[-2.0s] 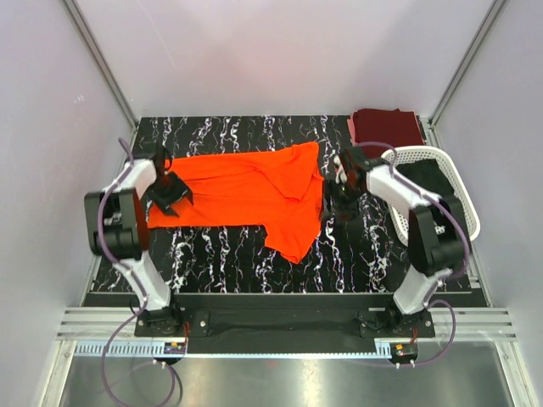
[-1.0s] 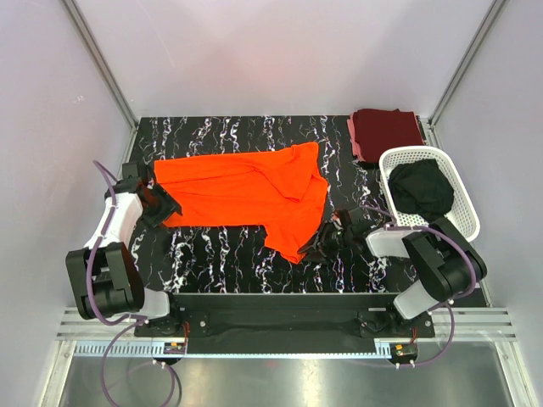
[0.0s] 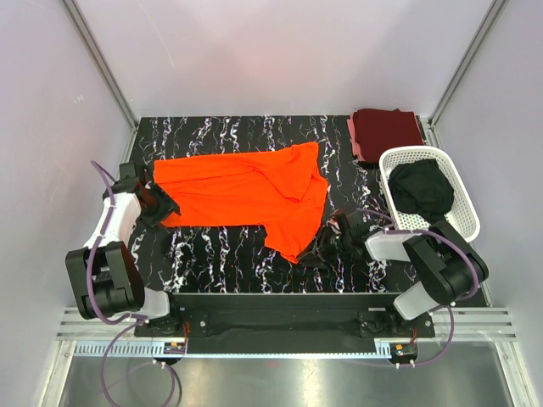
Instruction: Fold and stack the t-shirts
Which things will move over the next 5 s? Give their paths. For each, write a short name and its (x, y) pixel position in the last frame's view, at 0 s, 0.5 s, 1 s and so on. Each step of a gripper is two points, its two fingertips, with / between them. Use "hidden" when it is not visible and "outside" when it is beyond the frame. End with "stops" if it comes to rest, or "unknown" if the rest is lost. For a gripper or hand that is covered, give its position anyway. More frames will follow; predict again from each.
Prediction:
orange t-shirt: (253, 194) (253, 194) (252, 194) (252, 195) (244, 178) (237, 161) (236, 141) (237, 121) (237, 112) (236, 121) (231, 93)
robot's left gripper: (165, 227)/(178, 214) (163, 228)/(176, 215) (147, 232)/(158, 216) (149, 235)/(155, 223) (152, 225)/(152, 225) (124, 145)/(124, 145) (78, 76)/(78, 76) (96, 50)/(96, 50) (69, 40)/(69, 40) (65, 27)/(65, 27) outside
robot's right gripper: (298, 258)/(303, 263) (293, 254)/(296, 259) (300, 258)/(300, 258) (305, 260)/(305, 260) (307, 254)/(307, 254) (332, 148)/(332, 148) (403, 110)/(403, 110) (367, 70)/(367, 70) (407, 56)/(407, 56) (415, 36)/(415, 36) (375, 14)/(375, 14)

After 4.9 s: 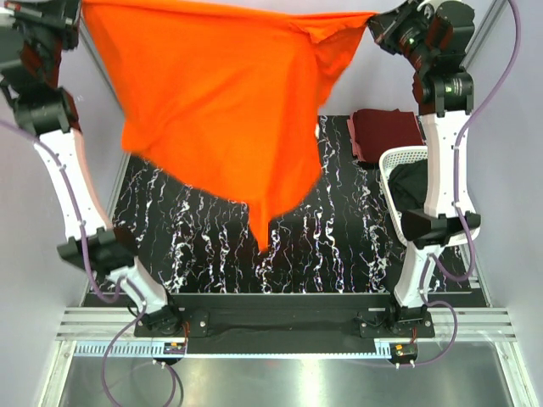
orange t-shirt: (225, 103) (250, 62) (278, 181) (275, 216) (275, 216) (276, 216) (278, 219) (278, 213) (270, 162) (249, 93) (238, 63)
robot's left gripper: outside (110, 32)/(110, 32) (167, 207)/(167, 207) (164, 240)/(164, 240) (164, 232)/(164, 232) (168, 227)/(168, 227) (175, 236)/(175, 236) (176, 220)/(176, 220) (147, 129)/(147, 129) (89, 17)/(89, 17) outside
robot's right gripper: (370, 18)/(370, 18) (384, 41)/(384, 41) (364, 218)/(364, 218) (363, 247)/(363, 247) (362, 249)/(362, 249) (365, 251)/(365, 251) (367, 268)/(367, 268) (365, 244)/(365, 244) (379, 134)/(379, 134) (397, 19)/(397, 19) outside

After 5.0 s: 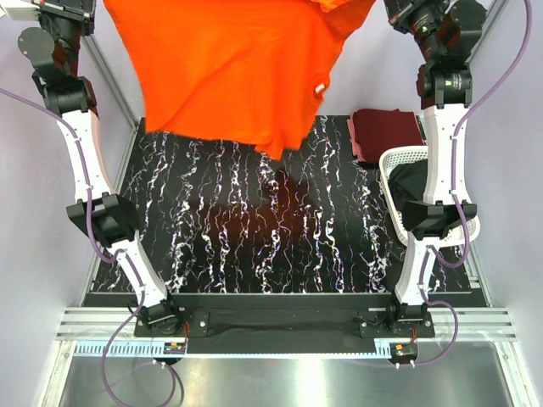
orange t-shirt: (238, 61) (263, 106) (263, 183) (262, 207) (262, 211) (263, 204) stops
robot's left gripper: outside (125, 78)/(125, 78) (146, 205)/(146, 205) (148, 245)/(148, 245) (156, 247)/(156, 247) (162, 221)/(162, 221) (165, 221)/(165, 221) (165, 223)/(166, 222) (158, 221)/(169, 207) (191, 237)/(196, 231) (195, 232)/(199, 228)
robot's right gripper: outside (369, 77)/(369, 77) (354, 221)/(354, 221) (353, 258)/(353, 258) (349, 270)/(349, 270) (341, 238)/(341, 238) (341, 232)/(341, 232) (339, 225)/(340, 225) (339, 204)/(351, 212) (338, 228)/(352, 238) (336, 222)/(346, 230)

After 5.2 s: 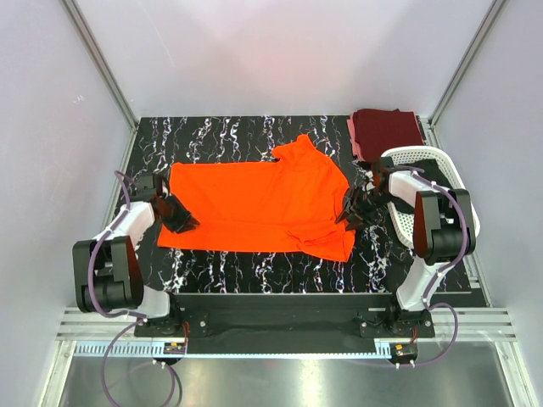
robot's left gripper: (194, 226)/(197, 223) (188, 229)/(190, 227) (188, 230)/(190, 227) (188, 230)/(189, 228) (188, 231)/(190, 229) (186, 226)/(188, 224) (186, 225)/(187, 223) (186, 225)/(187, 223) (186, 226)/(187, 224) (185, 224)/(186, 222) (192, 219)/(199, 212)
robot's right gripper: (336, 222)/(345, 229) (336, 213)/(336, 213) (327, 204)/(327, 204) (321, 197)/(321, 197) (317, 195)/(317, 195) (314, 198)/(314, 198) (303, 178)/(311, 185) (301, 213)/(315, 222) (298, 215)/(304, 219) (294, 196)/(309, 205) (316, 207)/(330, 215)

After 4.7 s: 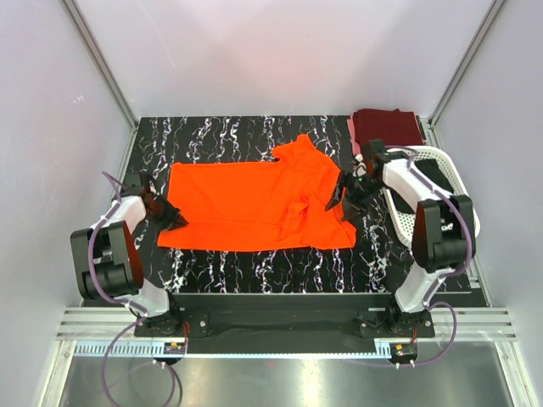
robot's left gripper: (185, 224)/(186, 222) (232, 195)/(241, 190) (282, 195)/(291, 194) (287, 204)/(296, 204) (289, 206)/(296, 205) (289, 207)/(289, 207) (279, 209)/(279, 209) (272, 206)/(276, 205) (227, 197)/(238, 195) (177, 220)/(183, 216) (177, 232)/(180, 229)
robot's right gripper: (325, 211)/(341, 219) (313, 190)/(323, 196) (312, 181)/(319, 184) (309, 184)/(316, 188) (306, 189)/(313, 192) (308, 191)/(308, 191) (314, 187)/(314, 187) (313, 187)/(314, 188) (332, 197)/(349, 203) (345, 251)/(357, 259) (341, 242)/(352, 251)

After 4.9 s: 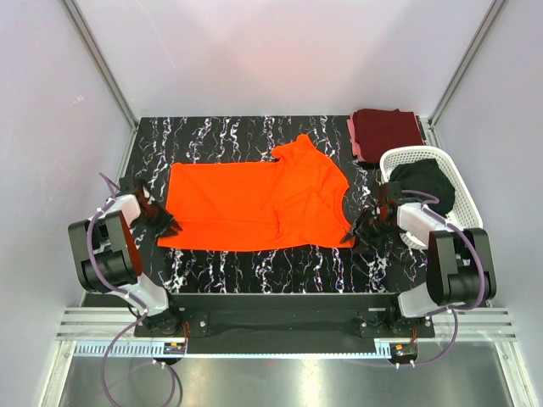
robot's left gripper: (177, 232)/(180, 229) (176, 232)/(180, 228) (174, 232)/(178, 227) (174, 221)/(178, 217) (171, 224)/(173, 221) (170, 212)/(179, 201) (172, 191)/(181, 181) (175, 190)/(183, 181) (176, 189)/(184, 180) (173, 187)/(180, 176) (172, 180)/(178, 165)
robot's right gripper: (342, 242)/(352, 251) (352, 244)/(352, 244) (355, 243)/(357, 245) (354, 225)/(363, 230) (344, 201)/(352, 205) (317, 133)/(330, 141) (305, 122)/(319, 127) (288, 135)/(299, 140) (294, 136)/(294, 136) (293, 138)/(293, 138) (282, 136)/(282, 136)

